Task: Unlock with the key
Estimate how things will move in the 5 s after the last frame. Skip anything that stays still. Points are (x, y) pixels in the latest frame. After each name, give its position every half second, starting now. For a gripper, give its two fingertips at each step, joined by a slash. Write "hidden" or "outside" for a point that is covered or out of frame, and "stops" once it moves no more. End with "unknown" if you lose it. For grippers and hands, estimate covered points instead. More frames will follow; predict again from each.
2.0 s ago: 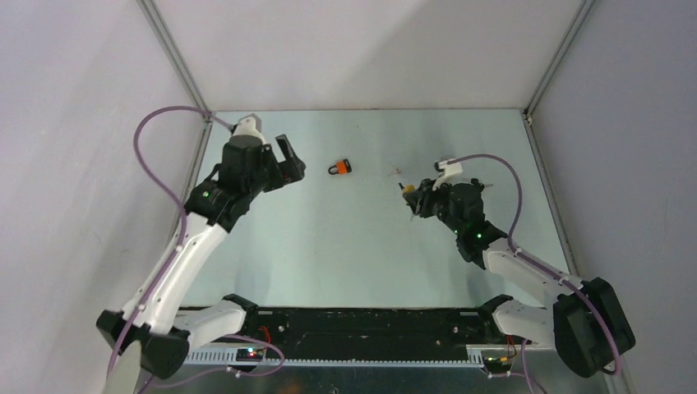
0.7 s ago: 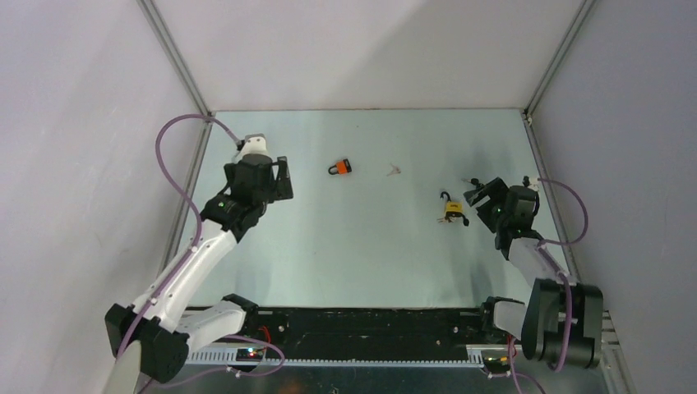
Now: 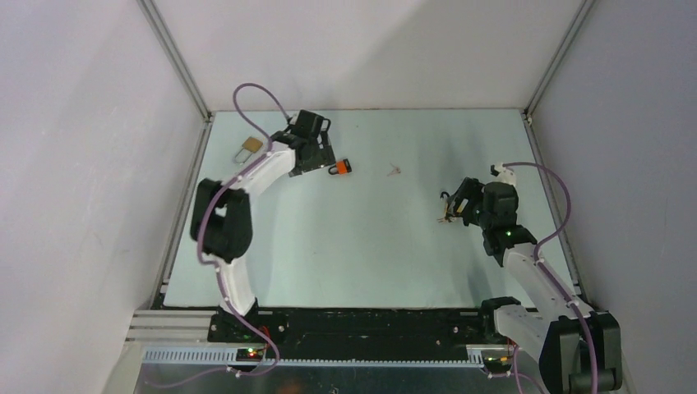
orange padlock: (341, 168) (341, 168) (341, 168) (341, 177) (340, 208) hidden hidden (339, 222) stops
robot's left gripper: (301, 171)/(328, 163) (326, 163)/(346, 156) (338, 170)/(356, 164) (337, 176)/(348, 174) (340, 212)/(348, 220) (339, 221)/(347, 234) (333, 199)/(346, 221) (285, 172)/(316, 182) (223, 202)/(257, 192) (223, 204)/(256, 193) (234, 200)/(267, 191)
robot's right gripper: (450, 199)/(473, 208) (449, 204)/(472, 212) (448, 205)/(471, 213) (448, 205)/(471, 213) (447, 204)/(470, 211) (449, 202)/(473, 209) (468, 191)/(493, 201) (479, 182)/(503, 193) (477, 182)/(492, 187) (473, 187)/(485, 190) (476, 183)/(476, 183)

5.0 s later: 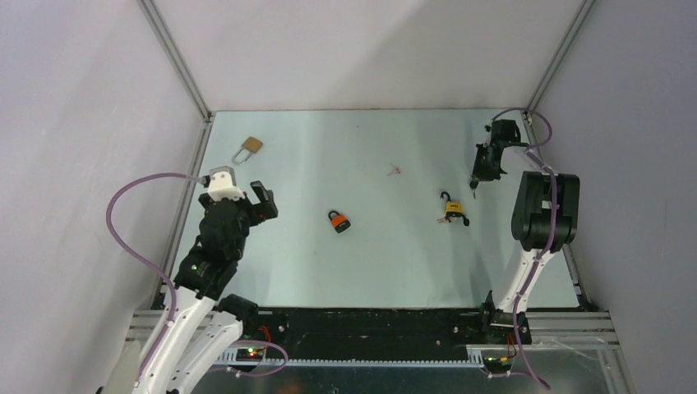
black-headed keys on a ring: (474, 185) (436, 204) (399, 223) (381, 243) (380, 243) (380, 243) (379, 245) (377, 245) (374, 231) (370, 217) (368, 219)
robot's left gripper: (237, 199)/(269, 191) (255, 195)/(285, 189) (263, 193)/(292, 187) (262, 193)/(291, 186) (255, 192)/(285, 185) (253, 193)/(284, 186) (257, 194)/(288, 188) (266, 195)/(296, 190) (289, 188)/(315, 185) (333, 183)/(349, 188) (358, 189)/(365, 193)
robot's right gripper: (474, 179)/(474, 179) (458, 164)/(458, 164) (384, 195)/(384, 195) (382, 248)/(390, 245) (379, 229)/(399, 225) (376, 236)/(393, 235) (382, 238)/(386, 238) (381, 236)/(381, 236) (372, 211)/(372, 211) (365, 200)/(365, 200) (363, 204)/(363, 204)

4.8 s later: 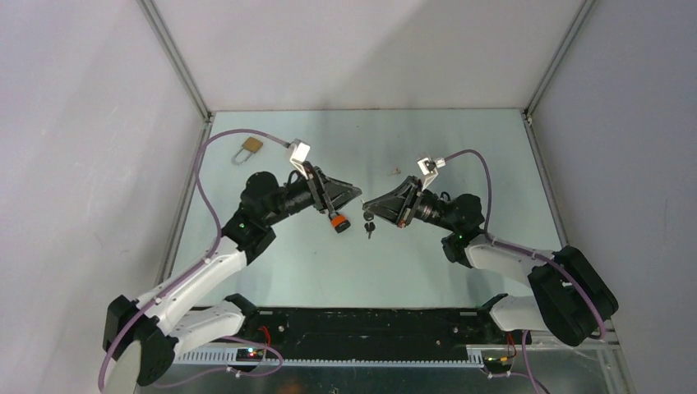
black-headed keys on a ring: (368, 219) (367, 218) (366, 214) (364, 208) (366, 206) (367, 205) (368, 206) (374, 211) (379, 216) (385, 220) (389, 226)
robot's left gripper: (352, 185)/(360, 189) (365, 192)/(367, 193) (369, 192)/(369, 192) (361, 179)/(361, 179) (363, 178)/(363, 178) (365, 177)/(365, 177) (366, 178)/(366, 178) (348, 176)/(360, 179) (305, 192)/(334, 183) (312, 216)/(341, 209) (322, 221)/(347, 214)
robot's right gripper: (364, 204)/(364, 204) (363, 202)/(363, 202) (363, 199)/(363, 199) (363, 201)/(363, 198) (363, 200)/(363, 197) (367, 196)/(367, 192) (365, 195)/(365, 195) (367, 197)/(367, 197) (379, 207)/(379, 207) (385, 216)/(385, 216) (390, 223)/(390, 223)

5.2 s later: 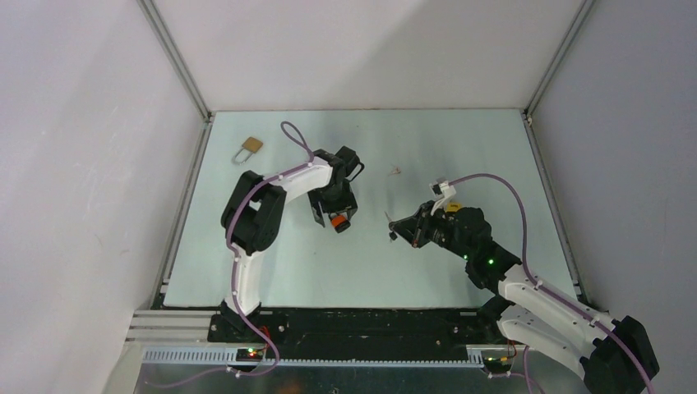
orange padlock: (339, 222) (339, 222) (339, 222) (338, 220) (341, 216) (345, 214) (346, 214) (347, 213) (347, 213) (348, 211) (351, 208)
black-headed keys on a ring: (391, 229) (388, 231) (387, 236) (379, 241) (367, 243) (361, 240) (359, 237) (358, 236) (358, 235) (359, 232) (360, 227)
robot's left gripper: (325, 225)/(347, 218) (328, 228)/(349, 220) (331, 226)/(345, 219) (330, 229)/(340, 223) (337, 218)/(348, 211) (342, 219)/(353, 211) (342, 218)/(353, 211) (342, 218)/(353, 211) (342, 219)/(354, 212) (343, 216)/(355, 209) (346, 214)/(358, 206)
robot's right gripper: (391, 224)/(391, 224) (389, 227)/(389, 227) (386, 231)/(386, 231) (380, 240)/(380, 240) (368, 242)/(368, 242) (357, 235)/(357, 235) (358, 232)/(358, 232) (358, 231)/(358, 231) (358, 231)/(358, 231) (359, 229)/(359, 229) (359, 222)/(359, 222)

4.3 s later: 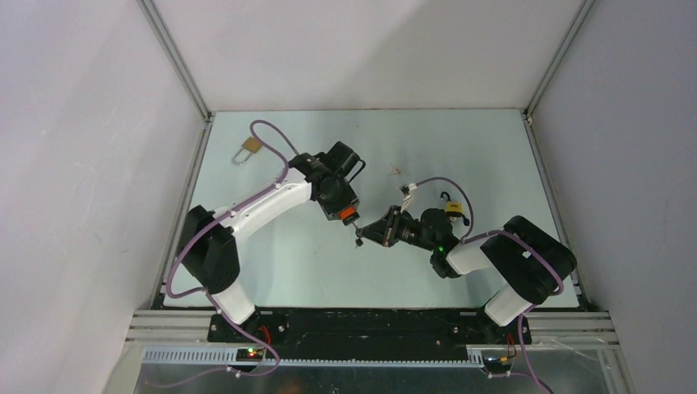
orange padlock: (347, 212) (350, 209) (353, 205) (356, 201) (359, 194) (360, 186) (362, 180) (363, 175) (360, 185) (353, 200) (349, 200)
black-headed keys on a ring: (358, 234) (360, 229) (361, 224) (363, 219) (365, 212) (365, 205) (365, 199) (365, 193) (365, 204) (359, 218) (356, 216)
robot's left gripper: (342, 216)/(354, 209) (345, 215)/(356, 208) (348, 210)/(359, 203) (352, 202)/(364, 195) (354, 192)/(366, 186) (353, 186)/(366, 181) (356, 179)/(369, 174) (359, 169)/(371, 166) (360, 175)/(369, 171) (350, 201)/(360, 195) (344, 197)/(355, 190)
robot's right gripper: (358, 229)/(358, 229) (358, 225)/(358, 225) (360, 219)/(360, 219) (363, 209)/(363, 209) (364, 200)/(364, 200) (364, 195)/(364, 195) (365, 188)/(365, 188) (364, 181)/(364, 181) (365, 184)/(367, 178) (359, 185)/(371, 170) (354, 207)/(366, 195)

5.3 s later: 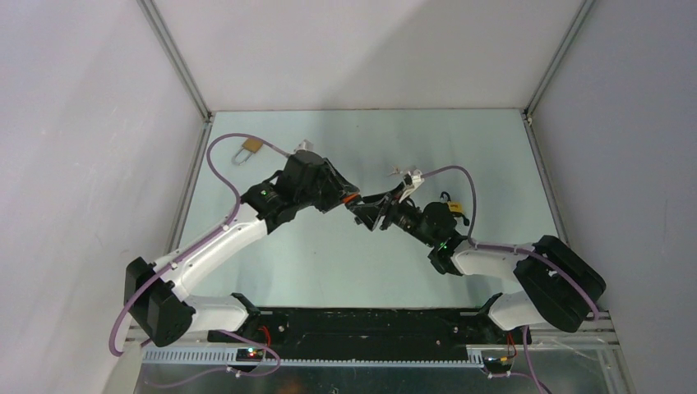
orange padlock: (351, 199) (361, 202) (372, 205) (383, 208) (406, 207) (417, 207) stops
black-headed keys on a ring: (357, 216) (369, 218) (381, 221) (393, 223) (407, 223) (415, 226) stops
robot's left gripper: (346, 197)/(356, 189) (347, 197)/(357, 190) (314, 191)/(338, 176) (258, 198)/(285, 184) (241, 206)/(272, 194) (241, 203)/(272, 192) (239, 185)/(265, 168) (243, 160)/(256, 145) (246, 151)/(255, 135) (262, 153)/(270, 138) (315, 190)/(328, 180)
robot's right gripper: (351, 206)/(362, 198) (350, 194)/(352, 193) (360, 201)/(363, 199) (383, 205)/(386, 206) (410, 203)/(414, 204) (414, 196)/(429, 205) (432, 187)/(457, 192) (436, 199)/(462, 202) stops

